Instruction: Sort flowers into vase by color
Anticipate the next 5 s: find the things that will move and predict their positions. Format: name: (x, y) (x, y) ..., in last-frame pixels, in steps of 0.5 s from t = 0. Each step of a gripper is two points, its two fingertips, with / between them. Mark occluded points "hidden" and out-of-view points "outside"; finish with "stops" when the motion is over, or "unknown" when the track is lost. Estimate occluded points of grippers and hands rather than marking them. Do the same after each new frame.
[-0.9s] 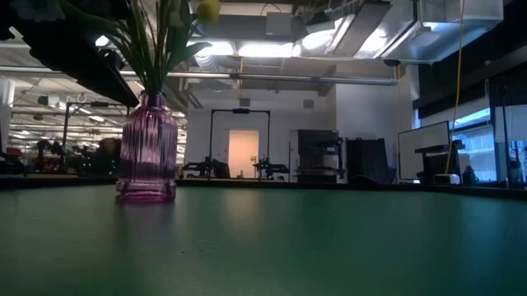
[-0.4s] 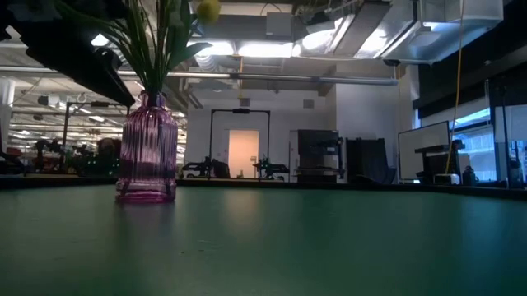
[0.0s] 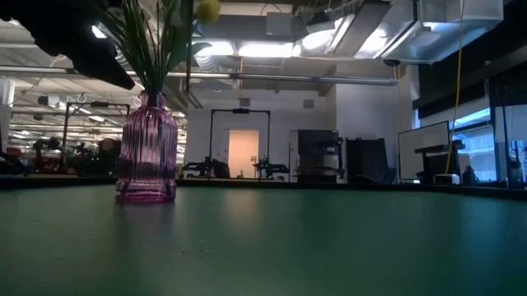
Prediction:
pink ribbed glass vase: (147, 149) (147, 149) (147, 149) (145, 149) (142, 149) (139, 149) (128, 148) stops
bunch of flowers with green leaves: (150, 48) (150, 48) (149, 48) (148, 48) (148, 47) (148, 46) (140, 44) stops
single green-stemmed flower: (189, 29) (189, 34) (180, 38) (174, 41) (169, 44) (165, 46) (150, 49) stops
robot's left gripper: (132, 85)/(122, 74) (132, 94)/(122, 85) (133, 100)/(124, 91) (141, 109)/(133, 104) (153, 105)/(147, 100) (158, 100)/(151, 94) (142, 90)/(132, 83) (45, 82)/(29, 71) (59, 52)/(52, 42) outside outside
robot's right gripper: outside outside outside outside outside (181, 20)/(181, 20) (181, 20)/(191, 32) outside/(225, 22) (242, 22)/(253, 42) outside (308, 33)/(310, 49)

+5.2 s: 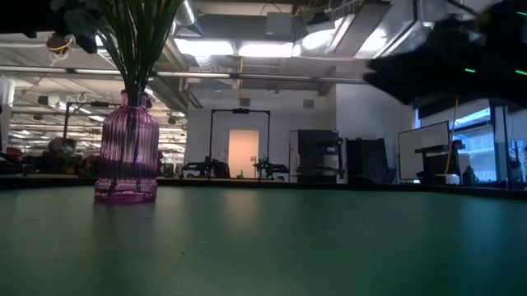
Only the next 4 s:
pink ribbed glass vase: (128, 148) (141, 147) (148, 146) stops
bunch of flowers with green leaves: (137, 44) (147, 41) (153, 39) stops
single green-stemmed flower: (146, 49) (159, 47) (166, 45) stops
robot's left gripper: (125, 9)/(124, 8) (127, 26)/(127, 25) (135, 59)/(135, 58) stops
robot's right gripper: (359, 46)/(356, 62) (378, 45)/(378, 60) (390, 48)/(387, 64) (418, 57)/(410, 67) (413, 66)/(411, 69) stops

